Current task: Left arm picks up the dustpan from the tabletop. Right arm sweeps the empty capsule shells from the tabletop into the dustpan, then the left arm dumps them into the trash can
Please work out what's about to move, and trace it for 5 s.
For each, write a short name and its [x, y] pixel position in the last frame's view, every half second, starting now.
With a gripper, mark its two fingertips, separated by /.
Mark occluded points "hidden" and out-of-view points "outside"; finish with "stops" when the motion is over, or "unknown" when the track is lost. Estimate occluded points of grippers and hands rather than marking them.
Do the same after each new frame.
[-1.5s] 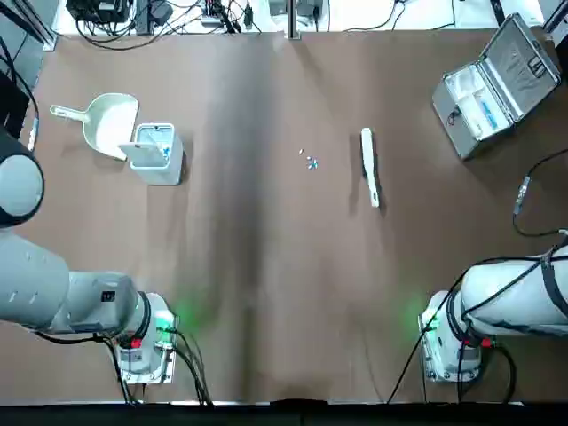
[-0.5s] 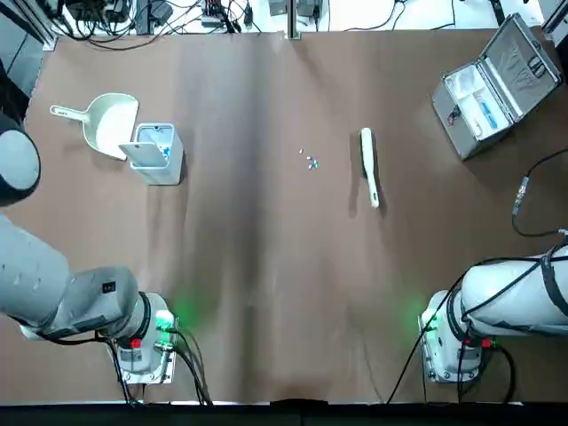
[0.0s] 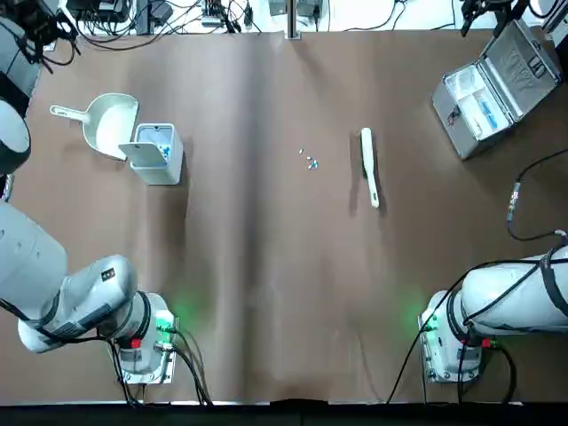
pale green dustpan: [104, 123] [104, 123] [104, 123] [104, 123] [104, 123] [103, 126] [102, 128] [98, 119] [93, 88] [113, 64] [153, 56]
left gripper: [51, 73]/[81, 54] [57, 91]/[81, 70] [63, 108]/[81, 86] [67, 123]/[81, 100] [63, 128]/[77, 105] [64, 125]/[73, 108] [65, 122]/[70, 112] [60, 109]/[63, 103] [52, 78]/[55, 70] [69, 53]/[73, 45] [109, 46]/[113, 38]
right gripper: [463, 36]/[495, 37] [437, 67]/[467, 68] [410, 97]/[438, 98] [385, 127]/[411, 127] [365, 151]/[391, 152] [362, 169]/[386, 169] [361, 186]/[385, 185] [362, 192]/[384, 189] [362, 190]/[382, 188] stops

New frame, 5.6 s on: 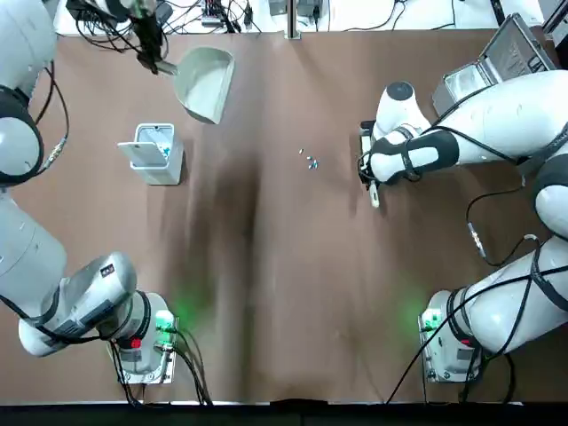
pale green dustpan: [197, 82] [223, 104] [243, 125] [257, 144] [261, 152] [264, 153] stops
white hand brush: [369, 166] [369, 166] [368, 161] [365, 153] [353, 150] [334, 156] [319, 160] [307, 164] [297, 170] [284, 180] [278, 174]
left gripper: [156, 72]/[160, 62] [184, 94]/[187, 84] [206, 116]/[209, 107] [221, 135]/[224, 127] [227, 143]/[229, 135] [230, 145]/[233, 137] stops
right gripper: [367, 189]/[377, 187] [368, 188]/[377, 187] [366, 183]/[375, 182] [363, 176]/[372, 175] [350, 174]/[359, 174] [329, 180]/[338, 180] [313, 183]/[322, 183] [302, 187]/[311, 187] [291, 192]/[300, 193] [278, 202]/[287, 203] [271, 195]/[280, 196]

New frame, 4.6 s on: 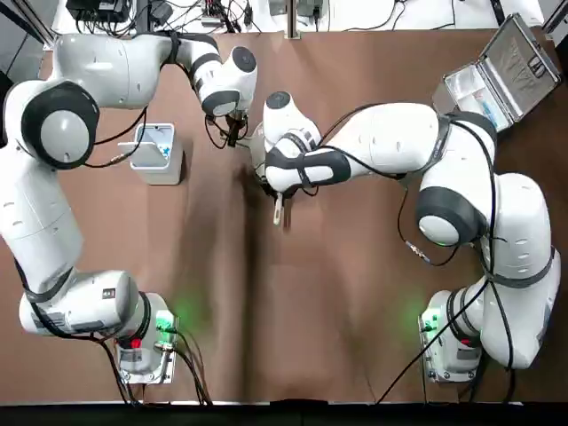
pale green dustpan: [268, 153] [268, 151] [266, 146] [266, 132] [268, 112] [262, 82] [250, 57] [229, 48] [201, 51] [177, 58] [161, 67]
white hand brush: [281, 182] [277, 172] [274, 160] [284, 137] [316, 94] [363, 67] [390, 86] [394, 118] [389, 135] [386, 148] [386, 160]
blue and white capsule shells: hidden hidden hidden hidden [277, 117] [263, 95] [242, 76] [222, 66] [195, 70] [172, 76] [154, 84]
left gripper: [233, 146]/[235, 138] [231, 145]/[234, 137] [230, 141]/[232, 133] [228, 131]/[229, 123] [228, 116]/[229, 106] [224, 91]/[224, 82] [211, 71]/[210, 60] [191, 61]/[190, 50] [164, 61]/[163, 51] [140, 64]/[141, 53] [123, 66]/[125, 56]
right gripper: [275, 204]/[284, 205] [271, 193]/[279, 194] [267, 181]/[277, 182] [277, 156]/[286, 157] [308, 111]/[318, 113] [357, 88]/[368, 89] [387, 109]/[397, 107] [391, 140]/[401, 137] [387, 157]/[397, 154] [385, 170]/[394, 167] [386, 182]/[395, 179]

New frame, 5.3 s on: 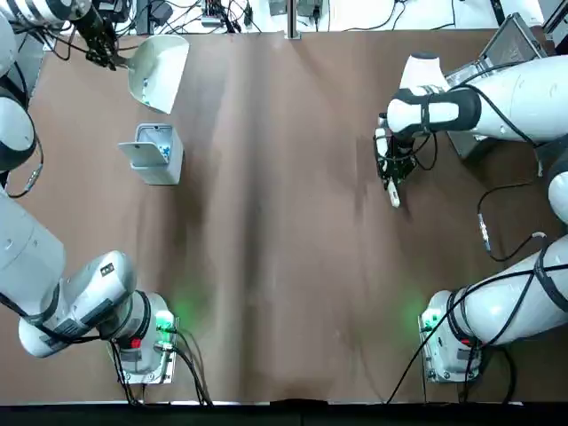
pale green dustpan: [152, 71] [143, 73] [138, 76] [134, 81] [130, 85] [127, 89] [124, 92] [126, 90] [127, 88] [124, 86] [111, 72]
white hand brush: [386, 166] [382, 169] [381, 175] stops
blue and white capsule shells: [145, 89] [136, 94] [132, 99] [128, 106] hidden hidden hidden hidden hidden hidden hidden
left gripper: [114, 67]/[116, 57] [103, 67]/[107, 57] [98, 62]/[102, 53] [92, 57]/[98, 49] [87, 54]/[93, 46] [81, 51]/[88, 44] [75, 49]/[84, 42] [76, 47]/[84, 40] [76, 46]/[84, 39] [74, 44]/[81, 37] [59, 34]/[66, 27]
right gripper: [386, 188]/[396, 185] [383, 191]/[393, 189] [382, 197]/[391, 194] [379, 201]/[391, 198] [388, 166]/[405, 164] [400, 121]/[423, 121] [410, 83]/[438, 84] outside outside outside outside

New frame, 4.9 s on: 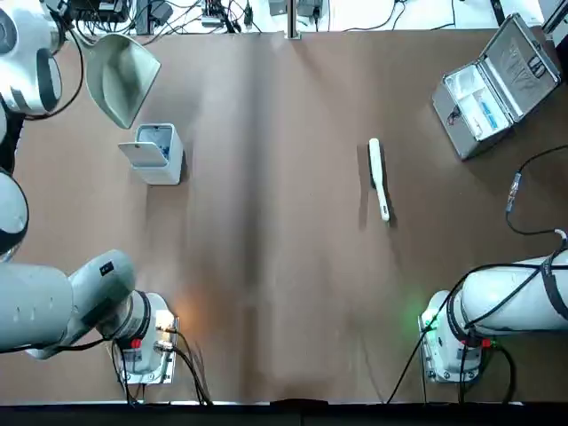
pale green dustpan: [114, 73] [103, 69] [89, 79] [93, 89] [96, 104] [98, 121] [99, 130] [98, 133] stops
left gripper: [64, 32]/[71, 25] [47, 40]/[53, 32] [40, 64]/[44, 56] [47, 80]/[51, 71] [55, 98]/[59, 89] [61, 114]/[65, 105] [63, 123]/[67, 114] [63, 126]/[67, 117] [63, 128]/[67, 119] [52, 121]/[63, 102] [46, 96]/[65, 75]

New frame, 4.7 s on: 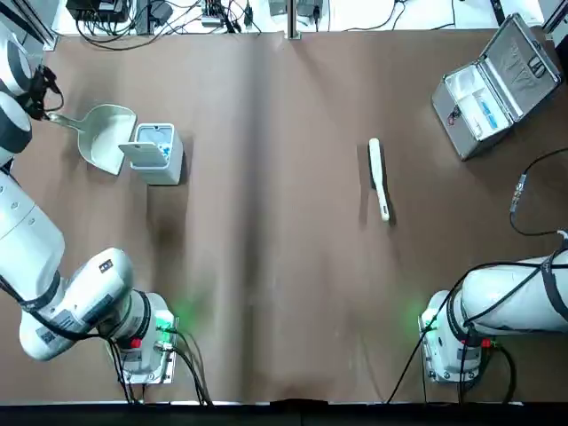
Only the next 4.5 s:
left gripper: [48, 119]/[62, 96] [45, 85]/[66, 65] [43, 51]/[70, 33] [75, 20]/[106, 11] outside outside outside outside outside outside

